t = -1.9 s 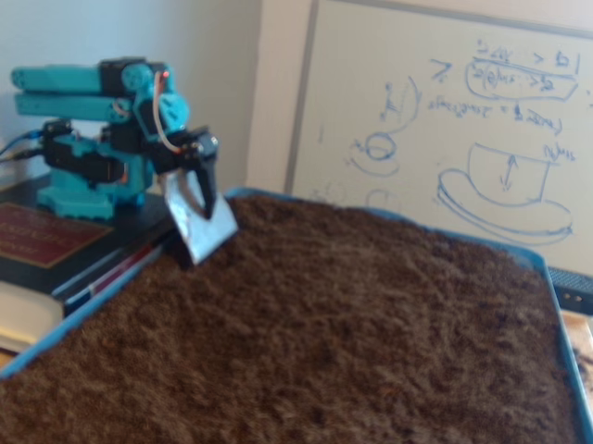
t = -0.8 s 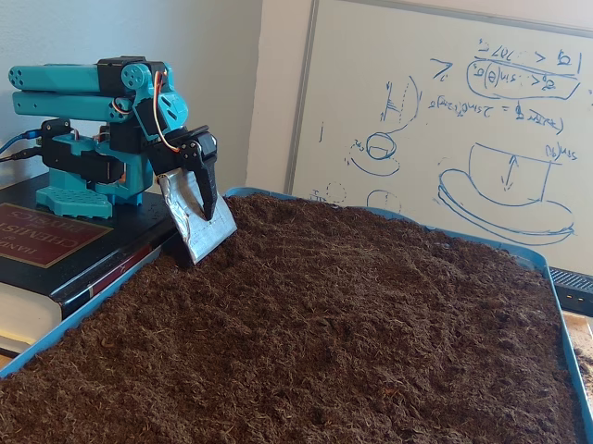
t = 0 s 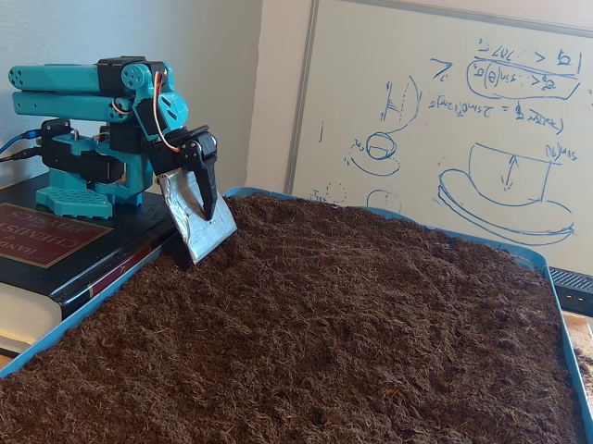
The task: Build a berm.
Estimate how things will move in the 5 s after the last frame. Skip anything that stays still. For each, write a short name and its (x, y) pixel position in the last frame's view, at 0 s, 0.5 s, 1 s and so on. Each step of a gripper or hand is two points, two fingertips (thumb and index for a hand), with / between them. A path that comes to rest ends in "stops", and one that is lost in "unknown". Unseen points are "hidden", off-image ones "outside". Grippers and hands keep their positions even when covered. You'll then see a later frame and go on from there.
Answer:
hand on the right: outside outside outside outside outside outside (574, 350)/(568, 330) (581, 369)/(575, 350) (574, 336)/(569, 311) (581, 347)/(582, 317) outside

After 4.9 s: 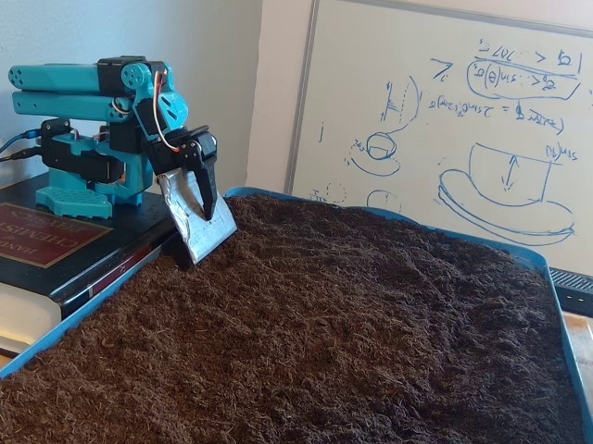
silver scoop blade: (197, 215) (197, 215) (197, 215) (197, 215) (197, 215) (200, 211) (212, 191) (224, 171) (234, 160) (240, 181) (246, 200)
black robot gripper: (208, 220)/(199, 224) (208, 220)/(199, 224) (208, 220)/(199, 224) (208, 220)/(199, 224) (208, 220)/(199, 224) (211, 216)/(202, 220) (224, 197)/(214, 201) (236, 178)/(226, 182) (247, 168)/(236, 171) (247, 192)/(237, 192) (250, 213)/(241, 211)
hand on the left: outside (378, 137)/(320, 135) (390, 182)/(338, 186) (400, 218)/(353, 228) outside outside outside outside outside outside outside
hand on the right: outside (475, 156)/(398, 181) (448, 142)/(369, 175) (425, 131)/(346, 169) outside outside outside outside outside outside outside

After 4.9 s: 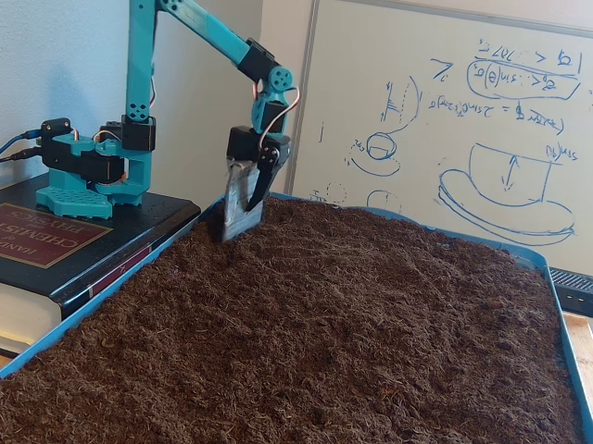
silver scoop blade: (244, 199) (254, 206) (269, 212) (296, 212) (324, 212) (326, 203) (290, 180) (239, 210) (237, 229) (255, 239) (293, 238)
black robot gripper: (247, 211)/(238, 209) (259, 221)/(250, 218) (275, 228)/(265, 225) (306, 228)/(296, 226) (336, 228)/(326, 227) (338, 217)/(327, 217) (296, 191)/(285, 190) (243, 221)/(232, 219) (242, 243)/(231, 240) (264, 253)/(249, 249) (305, 252)/(290, 250)

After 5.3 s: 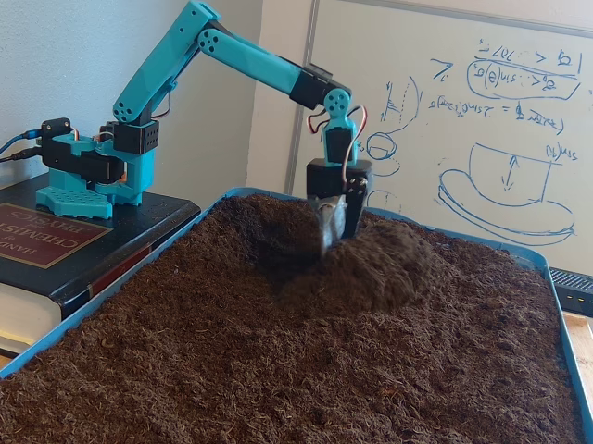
silver scoop blade: (332, 228) (321, 227) (248, 206) (240, 242) (204, 254) (216, 269) (233, 279) (271, 271) (299, 259) (288, 241) (251, 219)
black robot gripper: (347, 243)/(332, 242) (329, 243)/(318, 240) (255, 217)/(242, 215) (244, 253)/(233, 251) (208, 265)/(196, 263) (225, 280)/(210, 279) (247, 293)/(229, 291) (287, 288)/(271, 287) (312, 273)/(299, 274) (298, 254)/(287, 255) (258, 232)/(247, 232)

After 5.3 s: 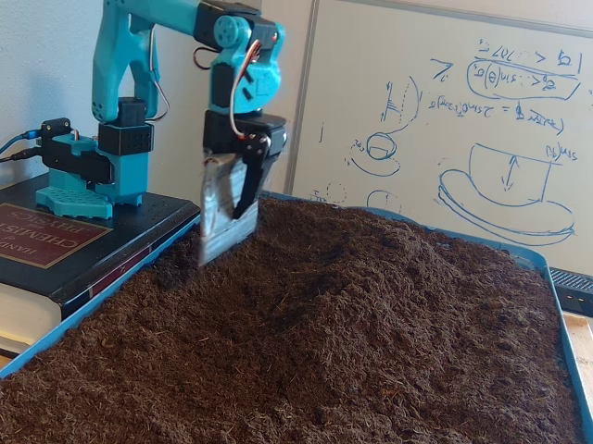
silver scoop blade: (229, 206) (196, 259) (195, 286) (223, 281) (252, 277) (281, 272) (335, 229) (389, 186) (420, 184) (435, 210) (435, 235)
black robot gripper: (234, 218)/(223, 217) (204, 265)/(192, 267) (202, 296)/(190, 297) (232, 293)/(220, 294) (263, 290)/(250, 291) (293, 288)/(281, 288) (350, 241)/(339, 243) (407, 195)/(397, 198) (435, 189)/(427, 194) (445, 209)/(437, 216) (442, 231)/(435, 239)

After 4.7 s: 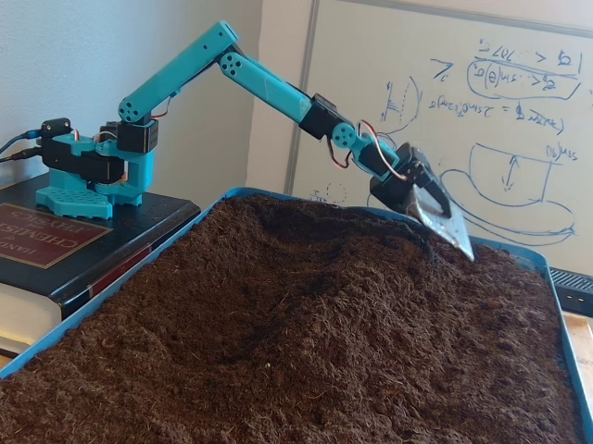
silver scoop blade: (441, 220) (431, 245) (415, 250) (419, 232) (437, 206) (446, 235) (442, 288) (421, 293) (402, 286) (397, 264) (404, 241)
black robot gripper: (448, 217)/(441, 225) (439, 241)/(431, 249) (423, 251)/(415, 257) (428, 235)/(419, 240) (448, 208)/(439, 214) (457, 234)/(447, 241) (454, 285)/(444, 293) (432, 294)/(422, 299) (414, 293)/(404, 296) (409, 271)/(399, 274) (415, 245)/(405, 250)

